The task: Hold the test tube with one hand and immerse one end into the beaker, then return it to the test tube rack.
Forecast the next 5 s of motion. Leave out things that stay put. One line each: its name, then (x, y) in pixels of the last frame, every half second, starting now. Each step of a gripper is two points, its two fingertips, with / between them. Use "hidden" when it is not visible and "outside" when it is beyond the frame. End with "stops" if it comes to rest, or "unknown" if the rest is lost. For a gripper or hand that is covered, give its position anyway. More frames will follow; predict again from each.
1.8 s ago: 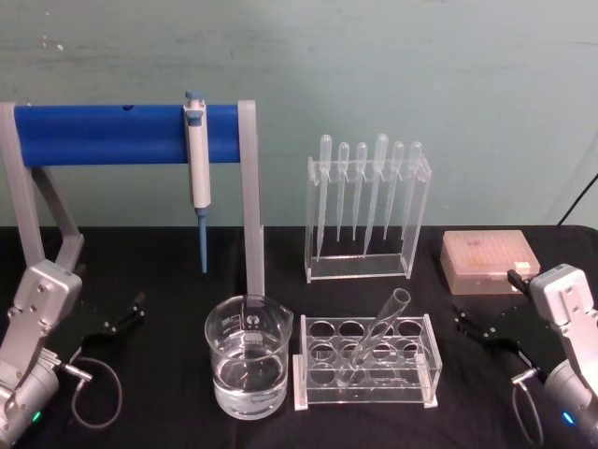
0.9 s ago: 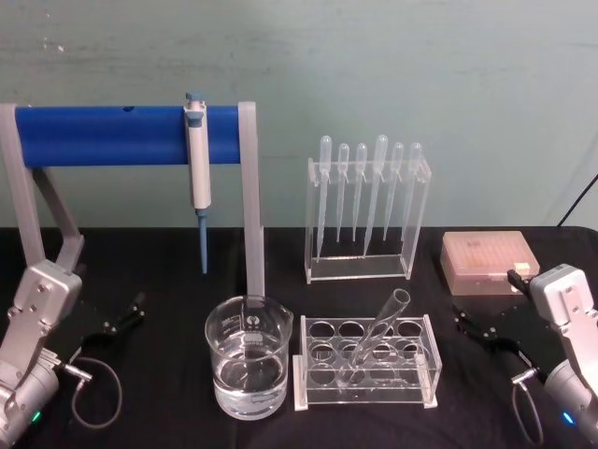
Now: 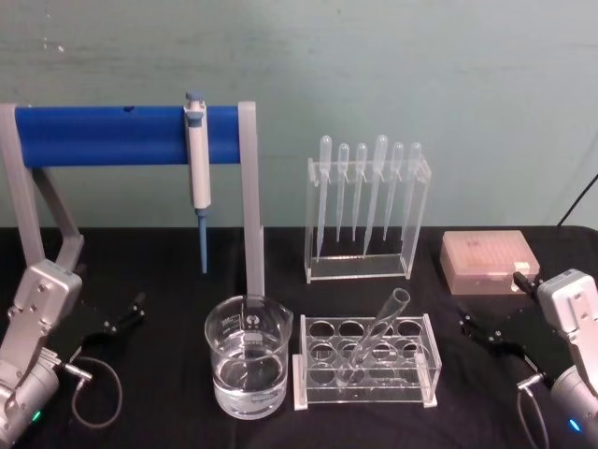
glass test tube: (373, 339) (373, 339) (373, 339) (373, 339) (373, 339) (372, 339) (373, 338) (373, 326) (362, 306) (360, 283) (364, 270)
robot's right gripper: (462, 308)/(515, 279) (454, 328)/(509, 296) (399, 351)/(449, 315) (361, 334)/(412, 302) (355, 322)/(406, 295) (366, 321)/(400, 303) (382, 311)/(394, 304) (380, 298)/(392, 291) (354, 270)/(365, 261) (356, 235)/(368, 226) (362, 217)/(374, 208)

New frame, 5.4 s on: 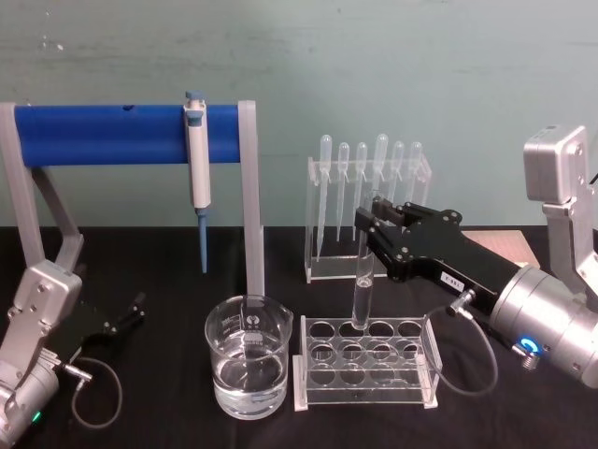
glass test tube: (366, 259) (366, 259) (366, 259) (366, 259) (365, 259) (333, 259) (294, 259) (255, 258) (242, 282) (243, 298) (245, 302)
robot's right gripper: (361, 217)/(374, 208) (362, 217)/(374, 208) (362, 217)/(374, 208) (362, 217)/(374, 208) (362, 217)/(374, 208) (326, 200)/(338, 190) (267, 195)/(279, 185) (238, 211)/(250, 201) (230, 243)/(241, 233) (233, 260)/(244, 250) (236, 271)/(247, 261)

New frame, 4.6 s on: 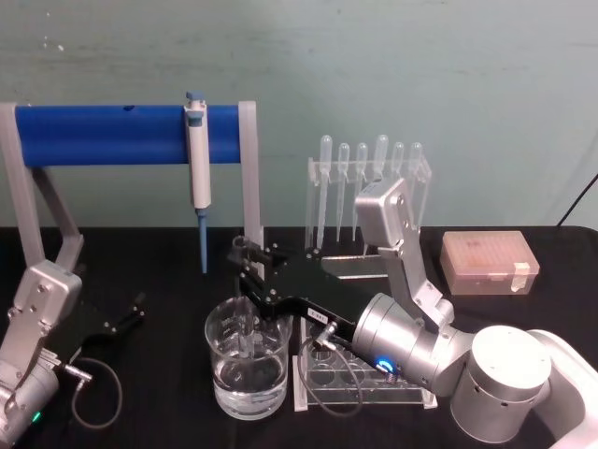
robot's right gripper: (233, 261)/(244, 252) (237, 272)/(248, 263) stops

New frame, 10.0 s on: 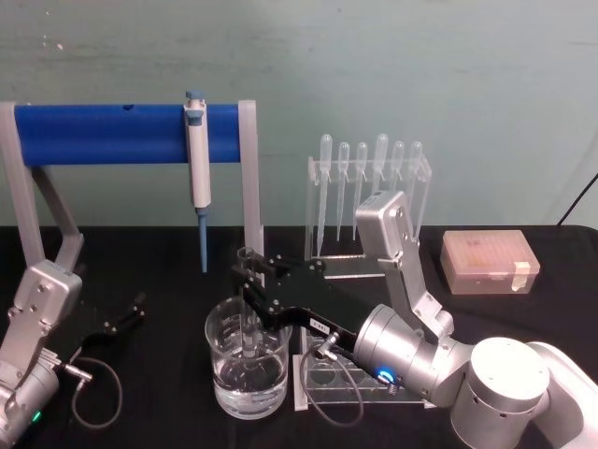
glass test tube: (248, 309) (248, 309) (248, 309) (248, 309) (248, 309) (246, 305) (243, 298) (246, 278) (250, 254) (276, 235) (323, 241)
robot's right gripper: (238, 272)/(249, 263) (238, 272)/(249, 263) (238, 272)/(249, 263) (238, 272)/(249, 263) (238, 272)/(249, 263) (238, 272)/(249, 263) (232, 260)/(244, 250) (231, 237)/(243, 226) (238, 209)/(251, 199) (258, 185)/(271, 175) (319, 193)/(332, 184)

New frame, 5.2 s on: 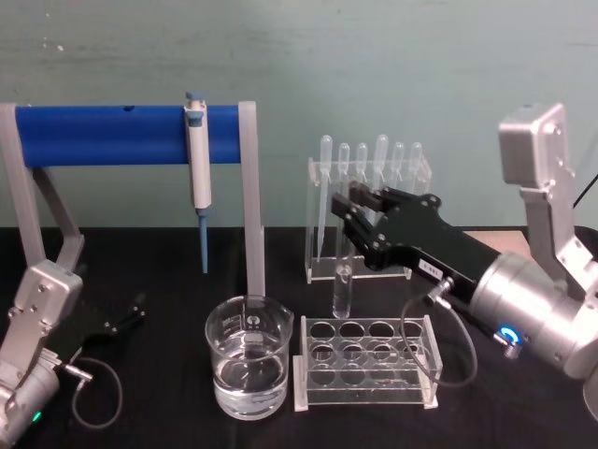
glass test tube: (345, 247) (361, 273) (358, 286) (357, 298) (356, 309) (355, 319) (354, 328) stops
robot's right gripper: (339, 204)/(351, 195) (356, 228)/(368, 219) (351, 245)/(363, 237) (351, 257)/(363, 249) (350, 268)/(362, 260) (350, 279)/(362, 271) (349, 289)/(361, 281) (345, 293)/(360, 282) (337, 290)/(377, 265) (374, 270)/(431, 238) (475, 265)/(538, 241)

